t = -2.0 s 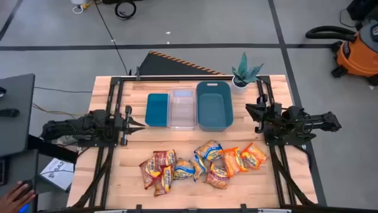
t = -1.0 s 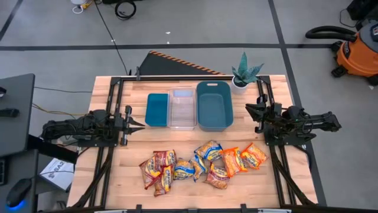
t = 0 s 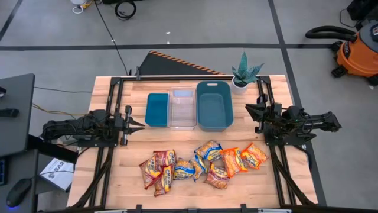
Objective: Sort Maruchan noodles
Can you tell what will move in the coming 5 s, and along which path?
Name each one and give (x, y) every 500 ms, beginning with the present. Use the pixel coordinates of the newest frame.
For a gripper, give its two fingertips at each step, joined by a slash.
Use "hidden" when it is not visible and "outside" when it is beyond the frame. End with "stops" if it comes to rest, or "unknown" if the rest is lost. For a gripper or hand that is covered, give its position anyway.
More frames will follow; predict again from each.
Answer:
orange noodle packet: (233, 162) (233, 162) (233, 162) (233, 162) (233, 162) (233, 162) (233, 162) (233, 162) (233, 162) (234, 162) (223, 156)
robot's left gripper: (145, 126)/(145, 128) (145, 126)/(145, 128) (140, 120)/(140, 122) (138, 119)/(138, 121) (139, 118)/(139, 120) (140, 109)/(140, 111) (142, 110)/(142, 114) stops
robot's right gripper: (245, 106)/(245, 104) (245, 106)/(245, 104) (245, 106)/(246, 104) (250, 103)/(250, 101) (239, 105)/(239, 103) (219, 123)/(219, 121) (217, 144)/(217, 141) (228, 152)/(229, 146) (220, 157)/(221, 151) (221, 156)/(222, 155) (215, 149)/(215, 148)

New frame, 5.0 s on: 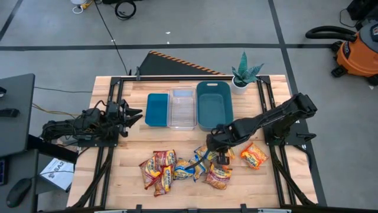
orange noodle packet: (223, 156) (198, 143) (172, 130) (157, 114) (156, 105) (156, 110) stops
robot's right gripper: (215, 149)/(215, 148) (183, 133)/(183, 133) (163, 119)/(163, 119) (150, 108)/(150, 108) (156, 101)/(156, 99) (163, 117)/(163, 112) (191, 144)/(190, 139) (215, 158)/(215, 153) (234, 156)/(235, 151) (242, 157)/(243, 150) (238, 151)/(238, 150)

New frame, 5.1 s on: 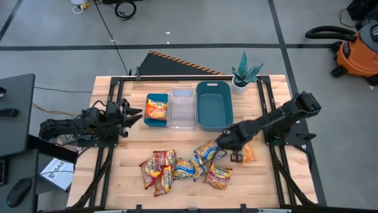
orange noodle packet: (245, 152) (212, 136) (181, 123) (159, 119) (159, 112) (161, 113) (163, 113) (164, 112) (162, 111) (159, 112) (158, 112)
robot's left gripper: (143, 111)/(142, 116) (144, 113)/(144, 118) (147, 115)/(147, 119) (142, 108)/(142, 112) (144, 111)/(144, 115) (150, 114)/(150, 118) (155, 113)/(156, 117) (163, 108)/(165, 113) (164, 109)/(166, 115) (151, 108)/(154, 111) (146, 112)/(148, 115)
robot's right gripper: (233, 147)/(233, 147) (199, 130)/(199, 130) (177, 117)/(177, 117) (156, 111)/(156, 111) (156, 98)/(156, 98) (159, 99)/(159, 92) (168, 108)/(169, 100) (187, 114)/(188, 107) (195, 125)/(196, 118) (199, 132)/(201, 125) (199, 126)/(200, 119)

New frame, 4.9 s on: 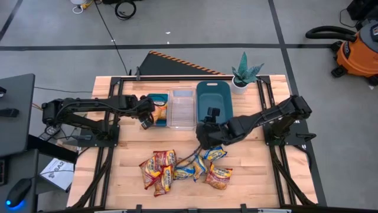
blue noodle packet: (210, 151) (210, 151) (210, 151) (210, 151) (210, 151) (210, 151) (210, 151) (210, 151) (212, 147) (220, 140) (221, 139)
robot's left gripper: (145, 112)/(148, 115) (153, 113)/(155, 116) (152, 114)/(153, 117) (151, 114)/(153, 118) (150, 118)/(151, 122) (145, 114)/(147, 121) (157, 118)/(159, 125) stops
robot's right gripper: (200, 127)/(201, 121) (194, 124)/(194, 118) (193, 127)/(194, 121) (193, 135)/(194, 129) (198, 153)/(198, 147) (203, 158)/(202, 150) (208, 160)/(207, 152) (209, 163)/(209, 156) (210, 161)/(210, 153) (225, 151)/(225, 145) (224, 147)/(224, 141)

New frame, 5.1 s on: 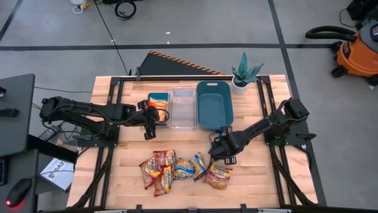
blue noodle packet: (221, 138) (222, 138) (216, 129) (211, 121) hidden hidden hidden hidden (213, 105) stops
robot's left gripper: (157, 116)/(159, 123) (157, 116)/(159, 123) (157, 117)/(159, 124) (157, 117)/(159, 124) (156, 119)/(158, 126) (155, 119)/(157, 126) (156, 119)/(158, 126) (161, 117)/(162, 124) (165, 115)/(166, 123) stops
robot's right gripper: (225, 147)/(225, 142) (226, 144)/(226, 143) (221, 146)/(221, 146) (213, 131)/(213, 131) (210, 104)/(210, 104) (213, 99)/(213, 99) (213, 105)/(214, 102) (201, 111)/(202, 107) (195, 139)/(196, 134) (202, 167)/(201, 160) (205, 175)/(203, 165)

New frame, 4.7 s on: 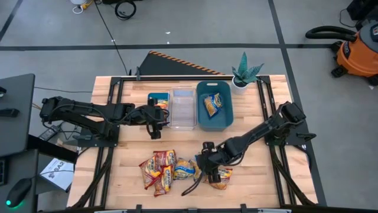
blue noodle packet: (198, 166) (200, 166) (194, 155) (196, 154) (198, 152) (198, 147) (197, 139) (202, 122) (208, 104) (209, 101) (209, 101)
robot's left gripper: (169, 114)/(169, 122) (167, 115)/(169, 123) (168, 115)/(170, 122) (165, 116)/(168, 123) (163, 117)/(166, 124) (166, 115)/(168, 123) (163, 115)/(164, 122) (161, 115)/(162, 122) (162, 116)/(163, 123) (162, 120)/(163, 128) (161, 126)/(161, 133)
robot's right gripper: (203, 171)/(202, 163) (205, 173)/(203, 163) (202, 154)/(202, 149) (202, 148)/(202, 148) (203, 146)/(203, 146) (204, 141)/(204, 141) (204, 136)/(204, 136) (208, 116)/(208, 116) (216, 93)/(216, 93) (219, 97)/(220, 95) (200, 115)/(201, 111)

